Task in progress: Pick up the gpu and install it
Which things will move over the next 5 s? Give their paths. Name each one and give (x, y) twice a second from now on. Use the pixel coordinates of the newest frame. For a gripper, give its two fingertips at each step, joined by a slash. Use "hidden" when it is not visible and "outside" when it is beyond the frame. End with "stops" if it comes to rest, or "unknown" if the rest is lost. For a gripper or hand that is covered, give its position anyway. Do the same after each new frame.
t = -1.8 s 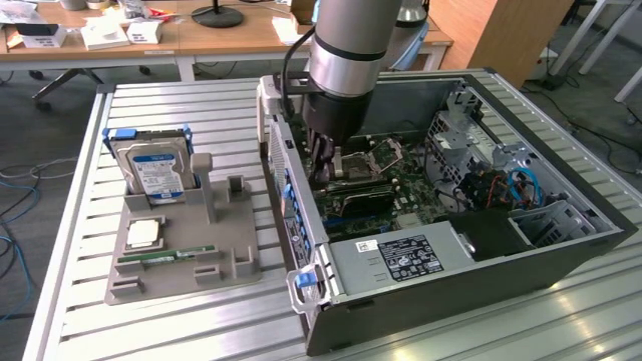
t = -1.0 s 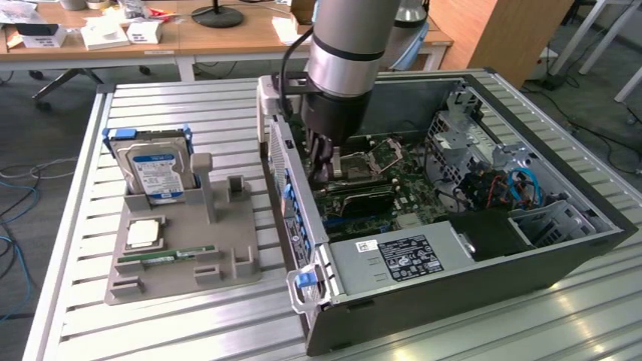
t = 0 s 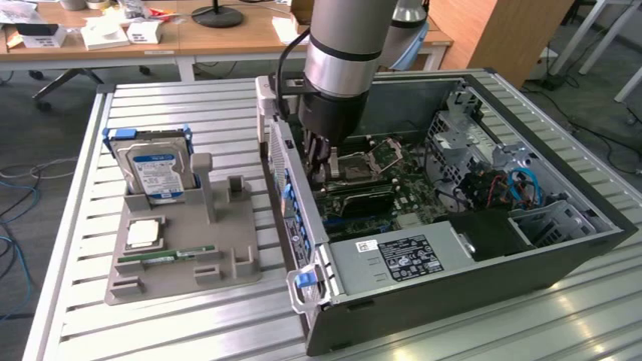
gripper: (314, 185)/(314, 186) (313, 185)/(313, 186) (312, 186)/(312, 186) (312, 186)/(312, 186) (312, 186)/(312, 186) (313, 185)/(313, 186) (315, 185)/(315, 185) (318, 185)/(318, 185) (324, 184)/(324, 184) (331, 183)/(332, 183) (339, 181)/(340, 182)

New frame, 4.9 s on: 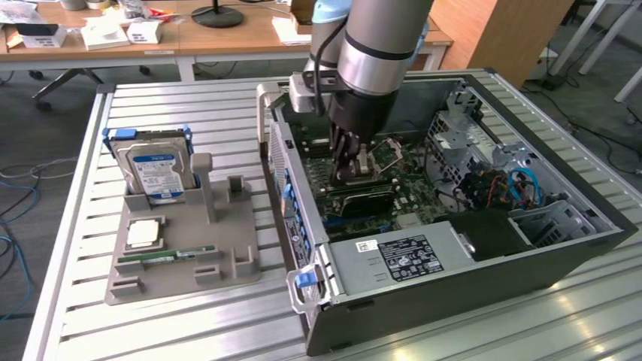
gripper: (338, 182)/(338, 182) (347, 180)/(347, 180) (355, 179)/(355, 179) (358, 178)/(358, 179) (358, 178)/(358, 179) (360, 178)/(360, 179) (360, 179)/(360, 179) (359, 182)/(359, 183) stops

